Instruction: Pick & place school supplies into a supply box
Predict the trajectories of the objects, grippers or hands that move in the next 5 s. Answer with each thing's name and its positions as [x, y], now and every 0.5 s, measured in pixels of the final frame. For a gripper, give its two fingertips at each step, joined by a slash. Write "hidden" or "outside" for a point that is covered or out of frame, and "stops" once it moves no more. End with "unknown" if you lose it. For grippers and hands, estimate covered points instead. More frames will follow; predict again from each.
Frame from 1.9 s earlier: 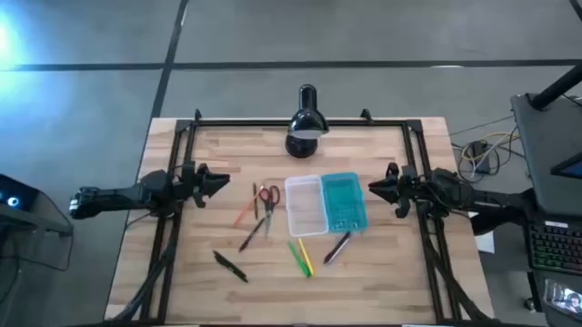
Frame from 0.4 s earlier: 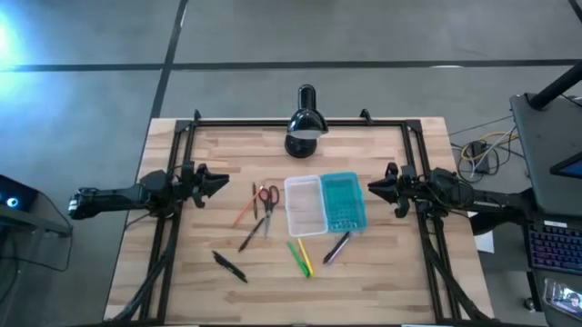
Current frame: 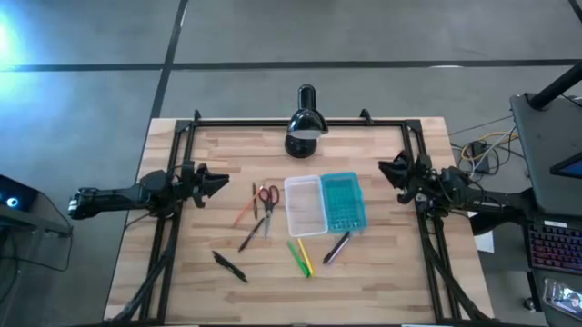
robot's right gripper: [379, 164]/[379, 161] [362, 174]/[362, 173] [365, 137]/[365, 137] [330, 167]/[333, 166] [356, 230]/[356, 218] [352, 258]/[349, 248] [348, 257]/[344, 248] [344, 255]/[340, 246] [350, 255]/[347, 248] [354, 255]/[353, 254] [348, 252]/[349, 251]

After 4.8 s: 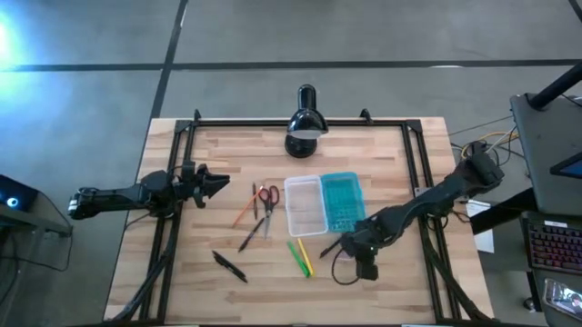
purple pen: [352, 249] [330, 227] [307, 204] [301, 211] [297, 215] stops
robot's left gripper: [229, 179]/[229, 181] [229, 179]/[229, 181] [229, 179]/[229, 181] [229, 179]/[229, 181] [229, 179]/[229, 181] [229, 178]/[229, 181] [223, 164]/[222, 163] [226, 172]/[226, 171] [234, 190]/[237, 191] [246, 196]/[251, 199] [251, 201]/[255, 205]
robot's right gripper: [357, 262]/[357, 261] [328, 206]/[329, 206] [305, 210]/[307, 211] [309, 226]/[312, 217] [336, 260]/[332, 248] [333, 260]/[329, 249] [333, 261]/[331, 249] [343, 256]/[340, 245] [354, 256]/[352, 244] [369, 253]/[368, 242] [374, 250]/[372, 238]

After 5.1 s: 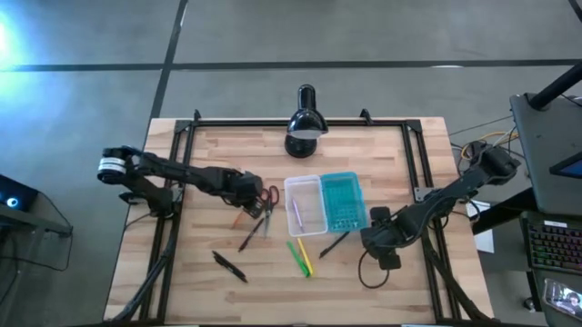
robot's left gripper: [252, 202]/[256, 205] [261, 196]/[266, 199] [272, 197]/[277, 198] [270, 194]/[276, 196] [268, 191]/[273, 192] [268, 190]/[276, 191] [268, 197]/[276, 198] [274, 194]/[277, 194] [274, 190]/[274, 190] [275, 187]/[275, 187] [266, 181]/[271, 183]
robot's right gripper: [375, 249]/[373, 238] [376, 248]/[374, 237] [375, 247]/[374, 236] [377, 245]/[376, 234] [377, 244]/[376, 233] [378, 242]/[377, 231] [379, 241]/[378, 231] [379, 240]/[379, 229] [375, 233]/[375, 222] stops

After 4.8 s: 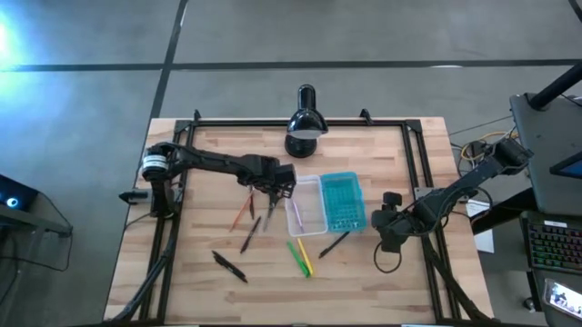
red-handled scissors: [273, 202] [272, 202] [272, 203] [272, 196] [279, 194] [294, 198] [308, 202] [306, 208] stops
robot's left gripper: [272, 184]/[274, 185] [267, 183]/[272, 185] [269, 187]/[271, 188] [265, 184]/[265, 185] [273, 175]/[274, 175] [298, 176]/[298, 176] [305, 183]/[305, 183] [302, 191]/[304, 192] [281, 184]/[283, 186] [243, 195]/[246, 197] [241, 211]/[244, 213]

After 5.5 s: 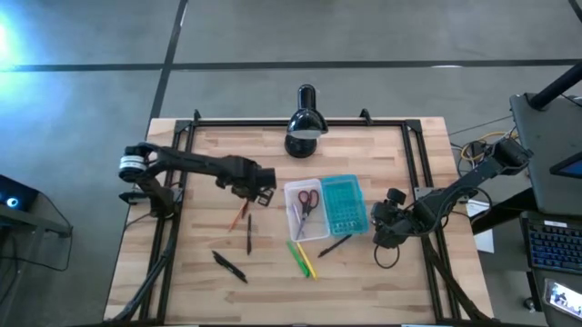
orange pencil: [242, 208] [242, 208] [242, 208] [241, 209] [241, 206] [255, 196] [281, 193] [302, 200] [306, 209] [305, 214] [304, 214]
dark brown pen: [248, 202] [248, 202] [248, 202] [247, 202] [247, 201] [264, 193] stops
robot's left gripper: [250, 194]/[253, 195] [252, 192]/[258, 195] [252, 192]/[258, 196] [253, 193]/[258, 196] [254, 192]/[254, 192] [267, 180]/[268, 180] [289, 181]/[289, 181] [308, 180]/[308, 180] [314, 190]/[314, 190] [312, 195]/[314, 195] [299, 183]/[302, 184]

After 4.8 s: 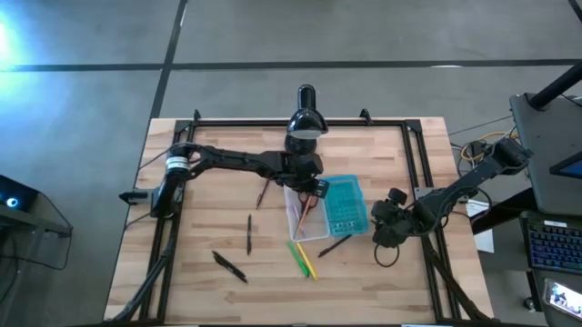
dark brown pen: [263, 193] [263, 193] [263, 193] [264, 193] [266, 180] [275, 182] [288, 192] [301, 203] [308, 207] [308, 208] [303, 208]
robot's left gripper: [313, 188]/[316, 189] [269, 188]/[272, 189] [261, 192]/[267, 194] [265, 194]/[266, 194] [273, 183]/[273, 183] [291, 194]/[291, 194] [302, 204]/[302, 204] [306, 217]/[306, 217] [307, 181]/[307, 181] [321, 195]/[321, 195] [312, 217]/[312, 217]
robot's right gripper: [371, 220]/[375, 211] [372, 219]/[376, 210] [372, 219]/[375, 209] [371, 219]/[375, 209] [370, 215]/[376, 207] [369, 211]/[376, 203] [370, 211]/[375, 203] [370, 209]/[375, 200] [370, 208]/[375, 199] [374, 206]/[379, 197] [375, 206]/[380, 197]

